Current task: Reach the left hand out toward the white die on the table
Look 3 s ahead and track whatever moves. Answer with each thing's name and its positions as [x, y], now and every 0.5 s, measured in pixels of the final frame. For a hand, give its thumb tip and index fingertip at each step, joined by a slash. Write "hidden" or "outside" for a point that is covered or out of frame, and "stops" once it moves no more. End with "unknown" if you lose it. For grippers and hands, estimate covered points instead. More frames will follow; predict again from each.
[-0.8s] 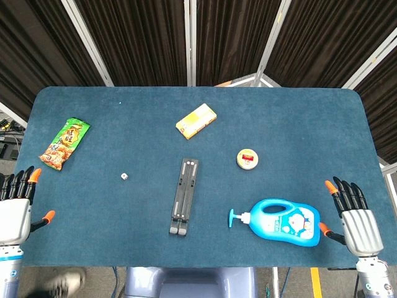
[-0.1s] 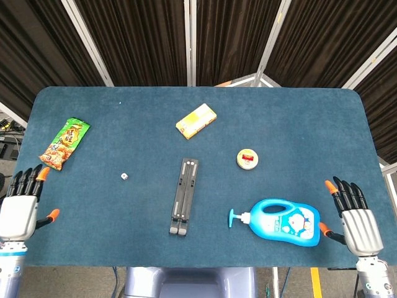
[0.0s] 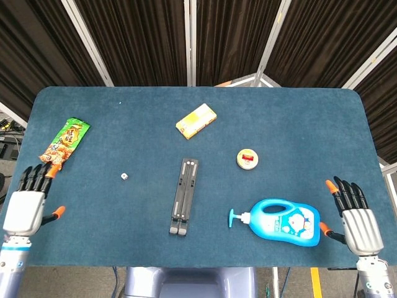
small white die: [124, 176] [124, 176] [124, 176] [124, 176] hidden hidden [148, 179]
left robot hand: [64, 207]/[58, 165] [91, 188]/[103, 165] [113, 181]/[121, 168] [126, 176]/[133, 169] [126, 175]/[133, 169] [127, 175]/[133, 170] [143, 179]/[153, 165]
right robot hand: [321, 223]/[327, 181] [324, 221]/[331, 179] [327, 220]/[336, 178] [329, 219]/[339, 177] [329, 219]/[339, 177] [327, 220]/[337, 178] [324, 222]/[334, 180]

